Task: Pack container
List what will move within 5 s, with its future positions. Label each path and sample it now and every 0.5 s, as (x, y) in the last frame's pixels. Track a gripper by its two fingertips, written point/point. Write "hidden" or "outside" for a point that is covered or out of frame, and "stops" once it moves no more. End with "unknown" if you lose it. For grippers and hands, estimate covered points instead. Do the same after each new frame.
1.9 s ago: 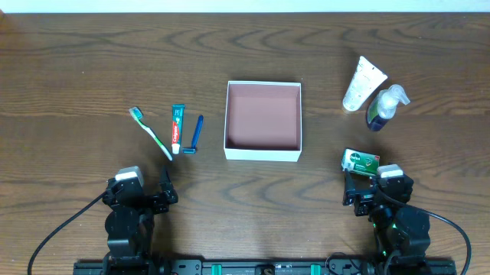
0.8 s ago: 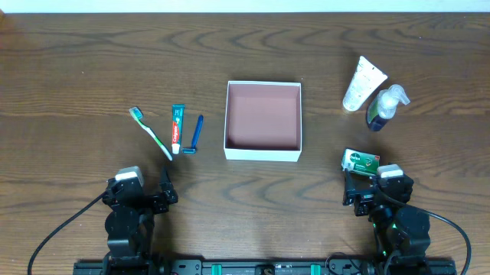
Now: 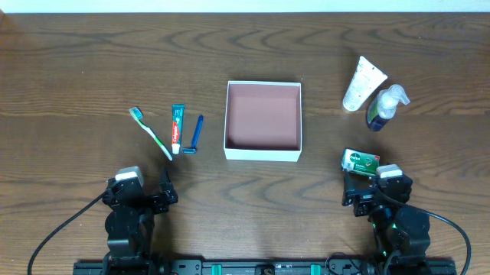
white tube: (363, 84) (363, 84) (363, 84) (363, 84) (363, 84) (363, 84) (364, 78) (353, 66) (318, 69) (289, 99) (284, 97)
robot's right gripper: (345, 171)/(385, 165) (339, 165)/(378, 156) (343, 119)/(386, 111) (361, 49)/(409, 39) (351, 62)/(385, 51) (362, 69)/(375, 64) (375, 67)/(375, 67) (356, 58)/(356, 58) (332, 60)/(332, 60) (295, 84)/(295, 84) (287, 79)/(287, 79)

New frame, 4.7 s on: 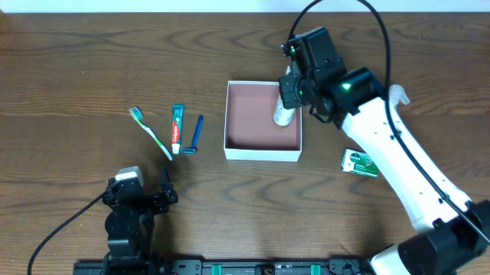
clear pump bottle with dark liquid: (385, 108) (385, 108) (385, 108) (385, 108) (385, 108) (384, 107) (381, 107) (379, 107) (375, 105) (365, 99) (316, 110)
robot's right gripper: (291, 84)/(291, 84) (281, 77)/(293, 75) (285, 70)/(310, 66) (386, 64)/(422, 72) (385, 82)/(418, 91) (376, 96)/(401, 102) (376, 96)/(398, 102) (375, 99)/(393, 104) (376, 100)/(391, 104) (369, 89)/(386, 92) (312, 113)/(329, 110)

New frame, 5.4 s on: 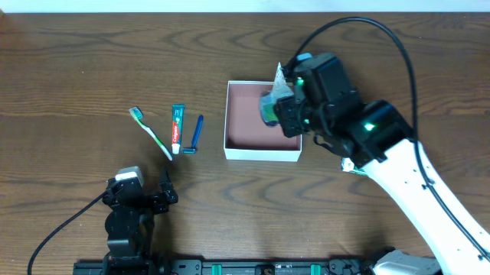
clear pump bottle with dark liquid: (277, 106) (257, 105) (252, 108) (244, 96) stops
robot's right gripper: (275, 108)/(293, 103) (253, 107)/(268, 102) (247, 109)/(261, 104) (240, 103)/(262, 94) (244, 116)/(270, 104) (313, 112)/(346, 109) (341, 143)/(367, 148) (343, 161)/(373, 169) (343, 161)/(373, 168) (341, 143)/(368, 128) (352, 166)/(373, 140)

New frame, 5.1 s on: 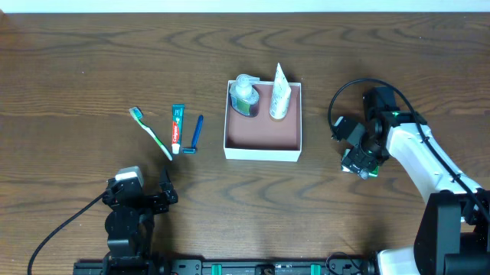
green soap box: (361, 162) (361, 162) (362, 161) (361, 156) (342, 150) (310, 145) (278, 140) (265, 138) hidden hidden hidden
robot's right gripper: (353, 169)/(373, 142) (358, 173)/(376, 144) (354, 178)/(370, 151) (349, 155)/(368, 145) (344, 150)/(361, 152) (334, 150)/(350, 154) (279, 134)/(295, 126) (250, 134)/(256, 116) (253, 141)/(258, 117) (254, 134)/(270, 104) (329, 89)/(373, 85)

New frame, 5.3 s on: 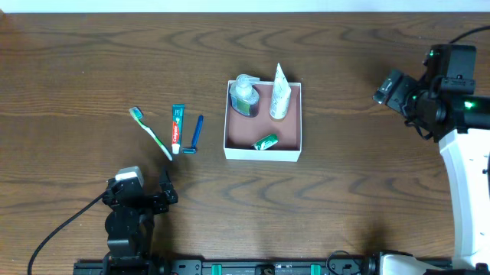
robot's left gripper: (125, 174)/(164, 167) (126, 174)/(165, 168) (116, 154)/(157, 145) (125, 137)/(161, 125) (124, 142)/(154, 124) (134, 142)/(155, 130) (137, 139)/(157, 130) (145, 135)/(151, 133) (138, 122)/(142, 120) (142, 135)/(154, 129) (141, 137)/(152, 132)

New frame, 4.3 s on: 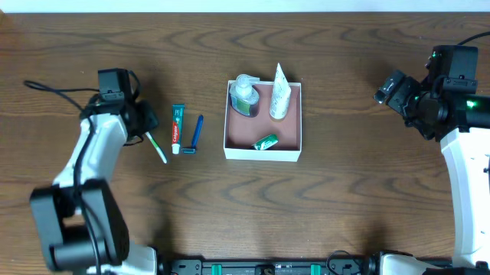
green and white toothbrush: (148, 134) (147, 136) (146, 137) (149, 132) (173, 134) (205, 142) hidden hidden (263, 134) stops
robot's left gripper: (137, 125)/(149, 119) (140, 137)/(153, 130) (143, 136)/(148, 134) (142, 137)/(144, 136) (175, 117)/(176, 117) (228, 133)/(228, 134) (257, 123)/(257, 124) (259, 97)/(266, 134) (200, 106)/(231, 132) (143, 118)/(180, 117) (158, 133)/(184, 132)

